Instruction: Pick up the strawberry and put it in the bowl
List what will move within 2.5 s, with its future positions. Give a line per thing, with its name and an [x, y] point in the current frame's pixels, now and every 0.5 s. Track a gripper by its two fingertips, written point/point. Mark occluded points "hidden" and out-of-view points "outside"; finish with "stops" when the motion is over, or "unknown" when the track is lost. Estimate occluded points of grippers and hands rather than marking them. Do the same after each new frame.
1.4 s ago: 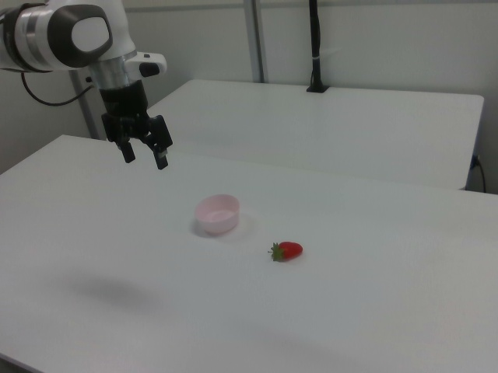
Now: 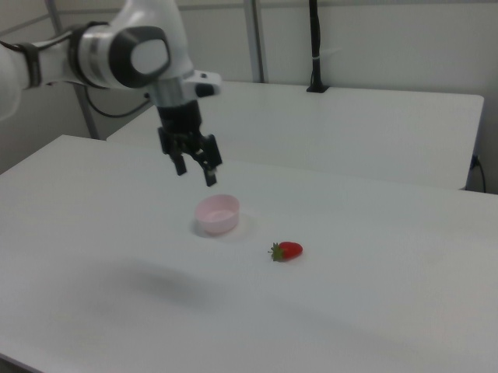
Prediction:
red strawberry: [286, 251] [286, 251] [287, 251] [287, 247] [282, 228] [235, 211]
gripper: [212, 184]/[185, 175] [268, 229]/[251, 211] [285, 249]/[275, 231] [294, 257]/[286, 243] [292, 238]/[284, 229] [222, 204]/[214, 197]

